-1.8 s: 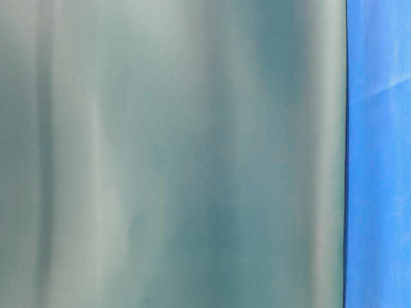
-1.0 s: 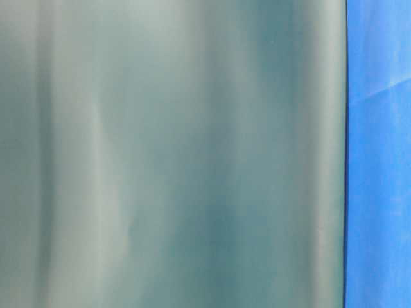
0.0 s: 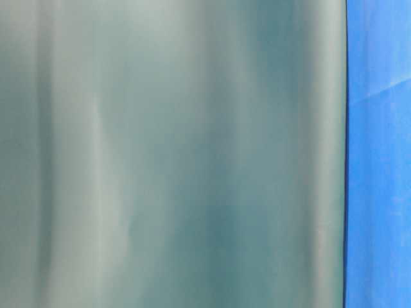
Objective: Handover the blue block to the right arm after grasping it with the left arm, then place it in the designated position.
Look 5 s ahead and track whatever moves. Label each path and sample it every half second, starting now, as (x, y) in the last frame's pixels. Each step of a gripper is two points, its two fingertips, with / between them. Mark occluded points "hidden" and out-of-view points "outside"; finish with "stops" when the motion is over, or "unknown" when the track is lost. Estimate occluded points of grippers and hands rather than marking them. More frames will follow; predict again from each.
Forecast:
robot's left gripper: outside (146, 266)/(124, 297) (145, 155)/(123, 158) (163, 134)/(144, 130) (250, 136)/(254, 131) (291, 153)/(306, 147) (290, 152)/(306, 145) (290, 152)/(306, 145) (290, 152)/(306, 145) (290, 148)/(306, 140) (367, 148)/(406, 141)

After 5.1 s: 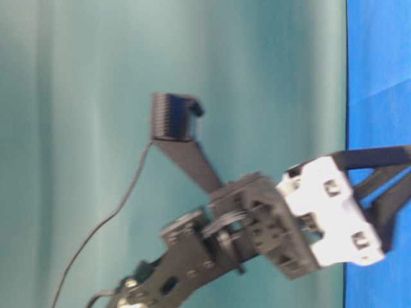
blue block: hidden hidden hidden hidden hidden (325, 148) (223, 147) (205, 151) (205, 151) (201, 154) (174, 165)
robot's left gripper: (387, 148)/outside outside outside outside outside (302, 141)/(312, 137) (212, 143)/(207, 140) (205, 146)/(198, 143) (205, 146)/(198, 143) (205, 146)/(199, 143) (170, 156)/(157, 156)

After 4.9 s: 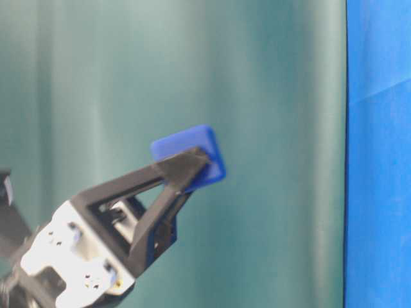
blue block: (188, 160) (124, 183) (112, 195) stops
robot's left gripper: (186, 153)/(175, 152) (123, 178)/(105, 184) (109, 188)/(89, 196) stops
robot's right gripper: outside outside outside outside outside outside outside outside outside outside (103, 56)/(13, 76)

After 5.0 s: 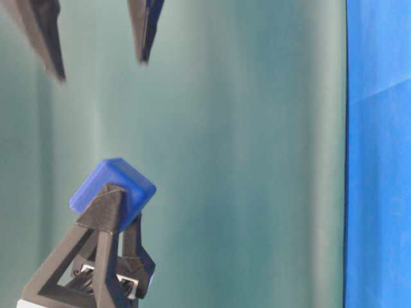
blue block: (112, 195) (112, 195) (111, 195) (110, 196) (110, 196) (113, 196) (111, 175) (99, 109) (96, 73) (99, 71) (103, 71)
robot's left gripper: (110, 188)/(90, 196) (110, 188)/(90, 196) (110, 188)/(90, 196) (110, 188)/(89, 196) (110, 188)/(89, 196) (118, 186)/(74, 198) (119, 189)/(76, 202) (118, 204)/(75, 221) stops
robot's right gripper: (103, 49)/(13, 70) (106, 154)/(16, 170) (111, 195)/(22, 209) (100, 198)/(49, 207) (103, 197)/(53, 207) (106, 197)/(57, 207) (103, 182)/(54, 192) (99, 95)/(53, 109) (95, 72)/(52, 87) (94, 70)/(55, 87) (74, 69)/(71, 86)

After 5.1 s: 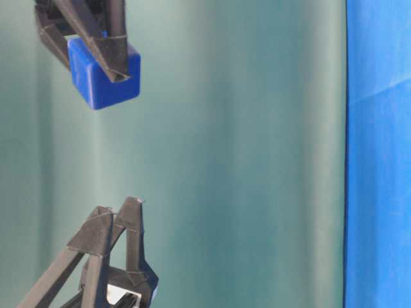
blue block: (104, 71) (111, 65) (119, 62) (128, 60) (139, 55) (161, 41) (182, 27) (192, 27) (244, 48) (365, 110) hidden
robot's right gripper: (70, 69)/(75, 86) (71, 68)/(89, 82) (81, 67)/(97, 81) (84, 67)/(100, 80) (120, 56)/(132, 68) (165, 32)/(169, 44) (165, 32)/(169, 44) (165, 32)/(170, 44) (220, 63)/(221, 77) (359, 147)/(345, 153) outside

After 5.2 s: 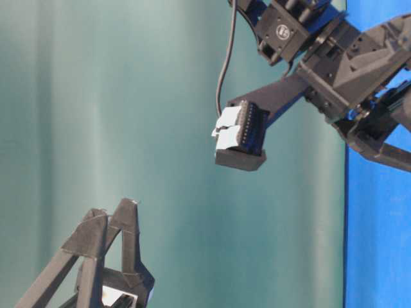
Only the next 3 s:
robot's right gripper: outside outside outside (312, 191)/(306, 180) (154, 94)/(177, 98) (129, 64)/(156, 74) (59, 44)/(100, 66)

